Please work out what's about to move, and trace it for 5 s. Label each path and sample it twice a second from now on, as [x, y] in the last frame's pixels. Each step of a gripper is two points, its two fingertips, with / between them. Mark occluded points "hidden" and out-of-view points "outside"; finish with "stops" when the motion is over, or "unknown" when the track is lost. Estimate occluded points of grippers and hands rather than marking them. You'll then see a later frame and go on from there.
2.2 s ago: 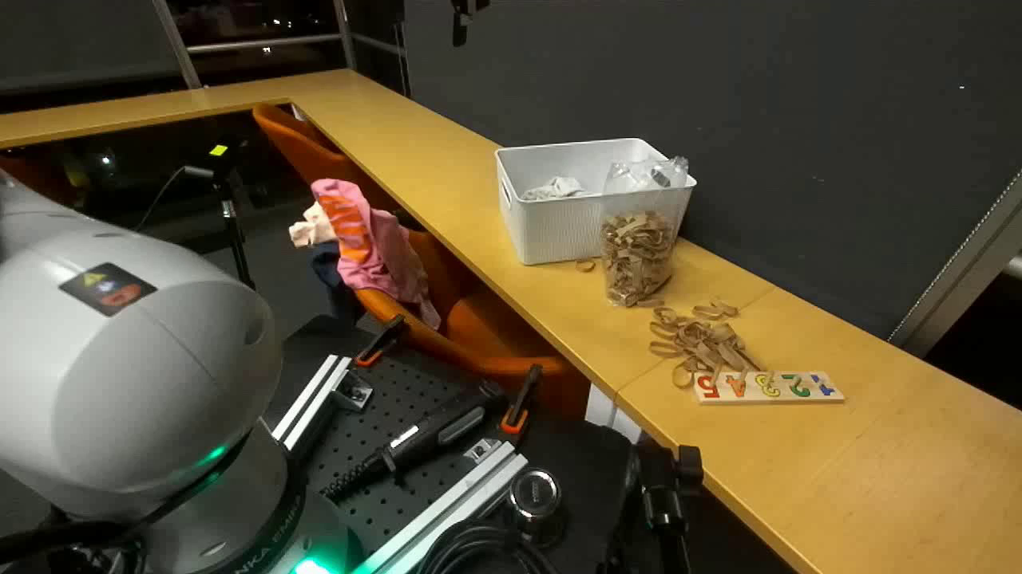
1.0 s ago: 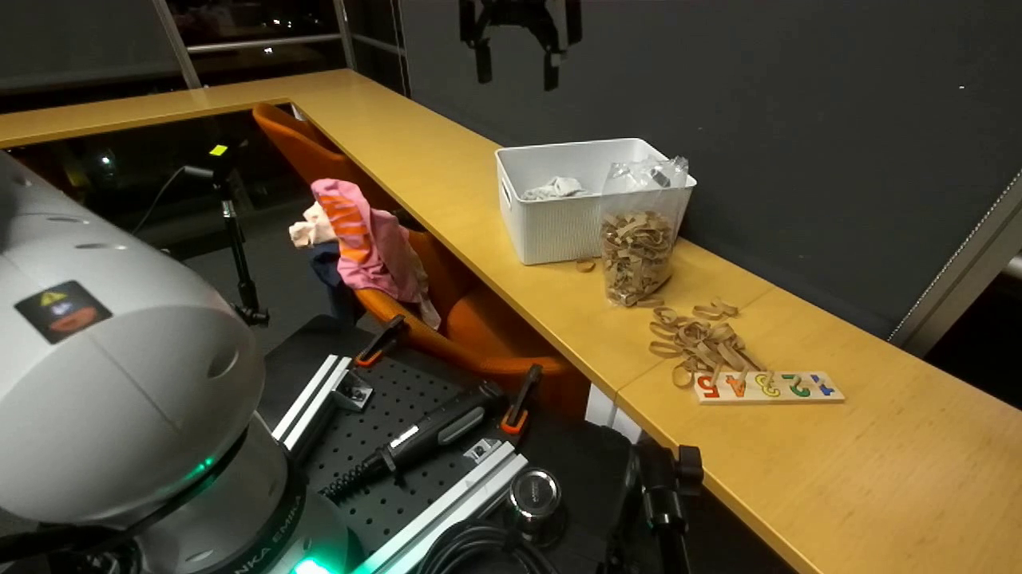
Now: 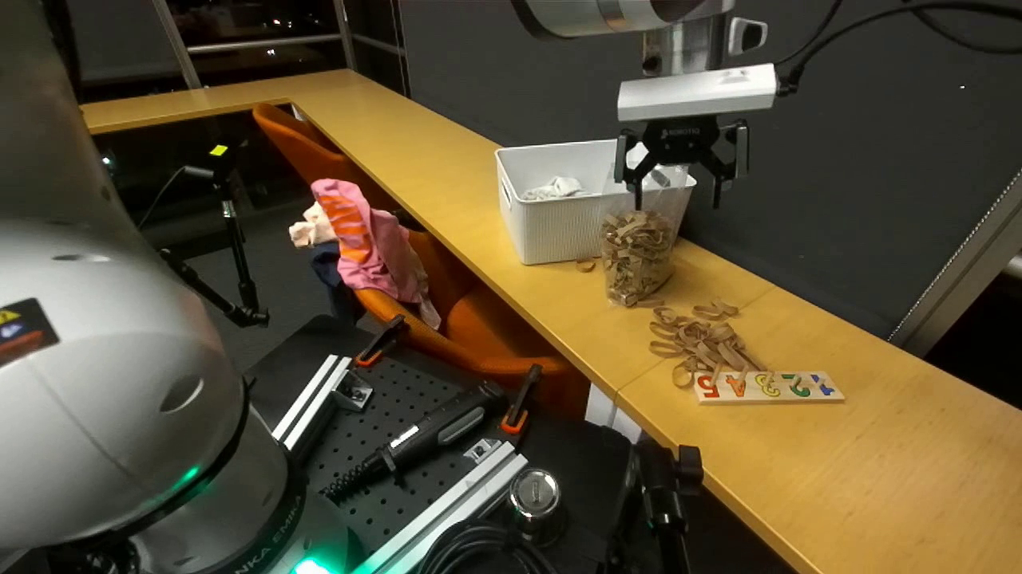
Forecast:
large bunch of rubber bands: [699, 336] [699, 336] [699, 336] [699, 336] [699, 336] [700, 336] [700, 332] [702, 320] [720, 255] [743, 177] [709, 128]
gripper: [713, 205]/[643, 207] [723, 221]/[654, 222] [757, 242]/[688, 242] [733, 283]/[673, 283] [729, 324]/[673, 324] [724, 333]/[679, 334] [703, 337]/[688, 337] [702, 327]/[699, 327] [717, 278]/[713, 278] [747, 182]/[743, 183] [714, 123]/[710, 125]

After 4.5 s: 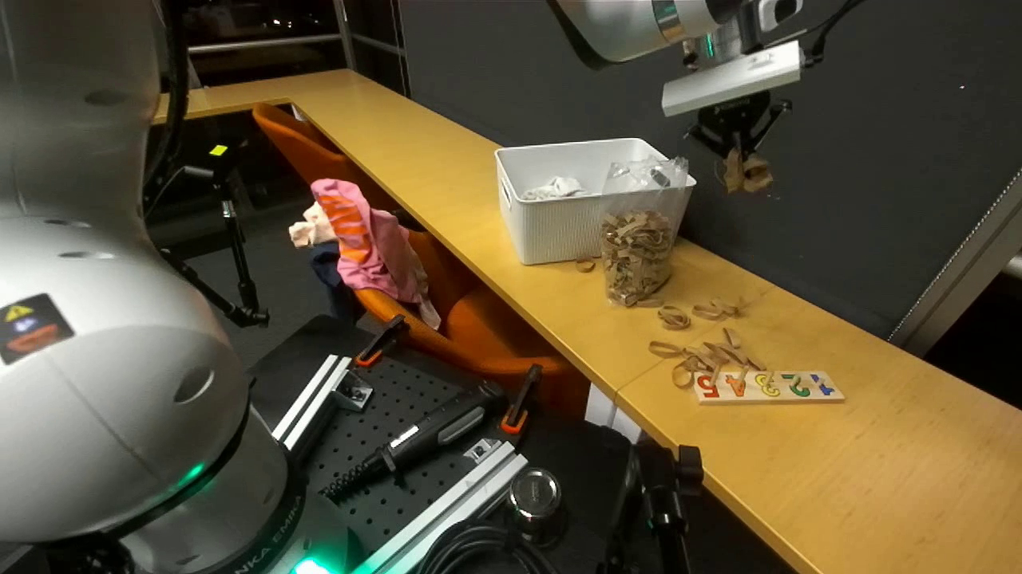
large bunch of rubber bands: [744, 172] [707, 124] [676, 144] [648, 169] [638, 183] [639, 184] [646, 184] [658, 181] [663, 184] [657, 200] [643, 216]
gripper: [748, 175]/[743, 176] [710, 123]/[706, 124] [676, 135]/[673, 136] [652, 170]/[648, 171] [642, 188]/[639, 189] [638, 185]/[635, 186] [650, 186]/[646, 187] [665, 180]/[660, 181] [689, 172]/[654, 183] [703, 160]/[649, 178] [715, 150]/[660, 170]

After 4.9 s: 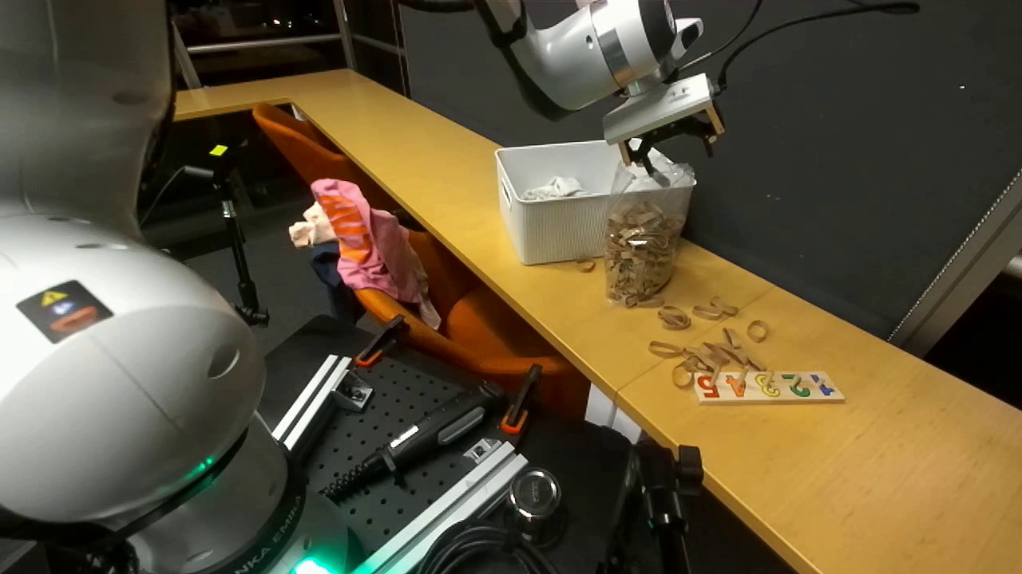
gripper: [709, 153]/[656, 172] [729, 156]/[669, 173] [773, 197]/[700, 202] [758, 244]/[691, 236] [741, 295]/[680, 280] [719, 317]/[669, 290] [691, 320]/[660, 285] [686, 326]/[666, 291] [685, 334]/[665, 299] [688, 364]/[671, 326] [695, 368]/[679, 330]

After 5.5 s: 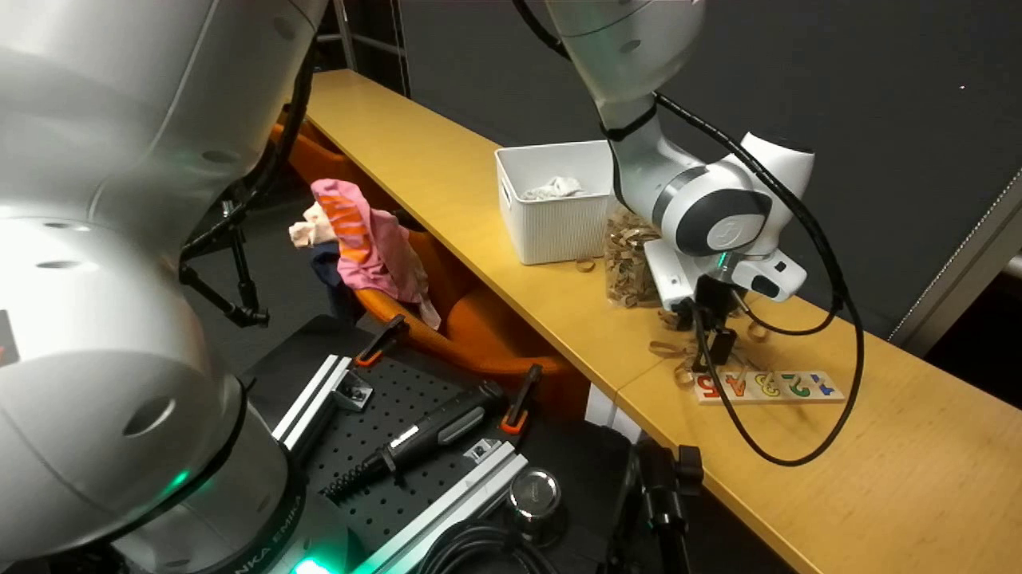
small bunch of rubber bands: [699, 364] [706, 363] [705, 358] [704, 354] [699, 337] [686, 323] [677, 321] [676, 324] [676, 327] [679, 328] [698, 316]
gripper: [698, 370]/[683, 332] [708, 369]/[693, 332] [704, 367]/[697, 350] [699, 354]/[699, 352] [701, 334]/[700, 332] [682, 317]/[681, 315] [678, 320]/[671, 306] [685, 331]/[668, 300] [681, 339]/[664, 307] [676, 338]/[665, 317] [676, 333]/[674, 329]

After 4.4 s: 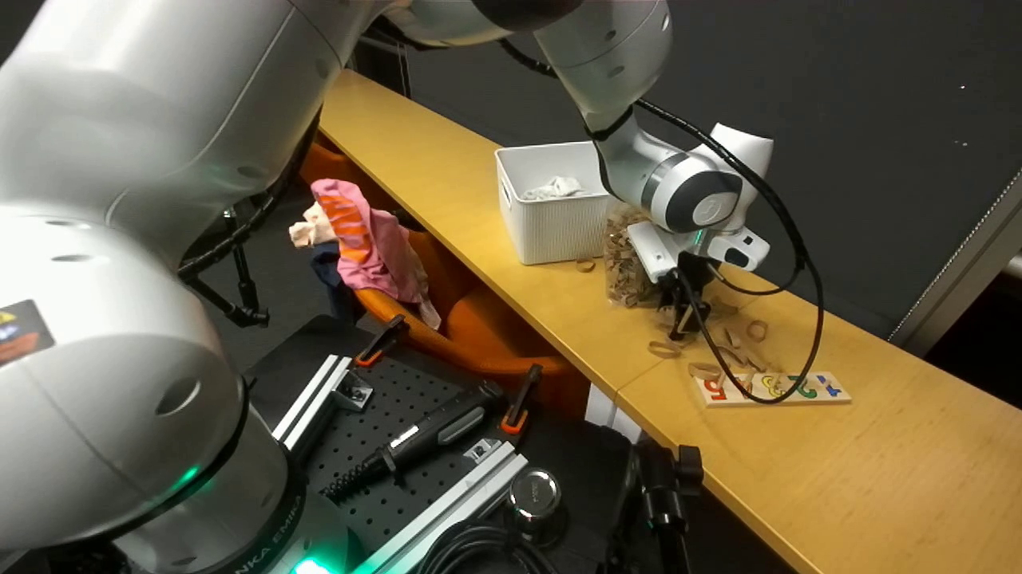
small bunch of rubber bands: [675, 330] [695, 318] [714, 306] [735, 265] [748, 174] [683, 142] [674, 165] [659, 171] [655, 181] [649, 196] [644, 207]
gripper: [676, 339]/[663, 316] [676, 334]/[673, 328] [692, 322]/[690, 319] [748, 284]/[745, 280] [756, 170]/[753, 167] [679, 146]/[676, 144] [681, 164]/[678, 162] [665, 173]/[662, 172] [663, 180]/[654, 175] [671, 175]/[645, 162] [703, 138]/[669, 124]

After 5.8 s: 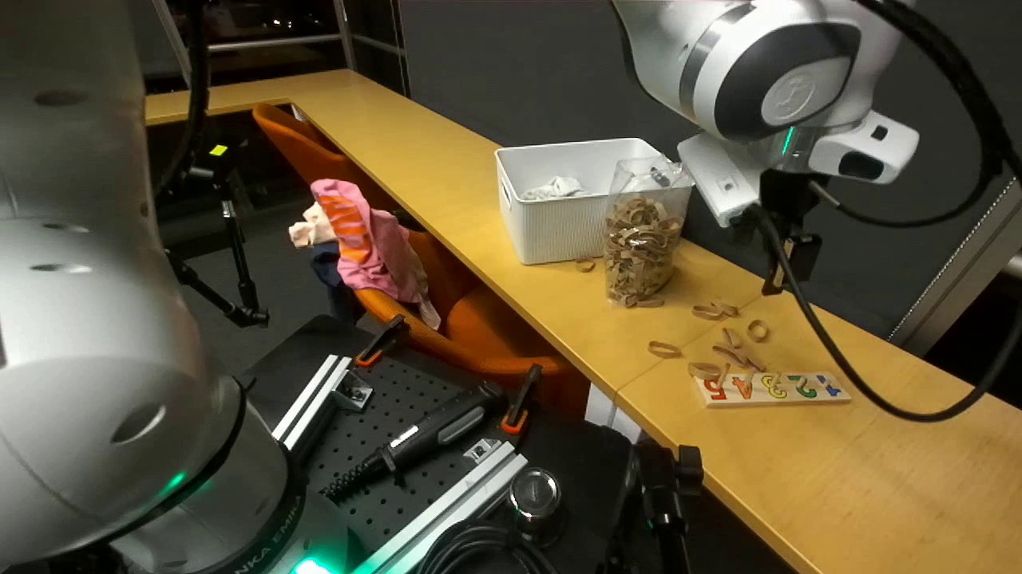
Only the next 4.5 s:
few tan rubber bands: [741, 352] [741, 352] [741, 352] [741, 352] [737, 350] [740, 338] [745, 324] [739, 316] [731, 311] [722, 306]
gripper: [770, 292]/[741, 248] [746, 336]/[722, 293] [747, 351]/[723, 311] [750, 359]/[728, 320] [742, 359]/[724, 327] [735, 349]/[729, 339] [741, 328]/[741, 326] [744, 295]/[743, 294] [724, 293]/[723, 292] [724, 304]/[716, 289]

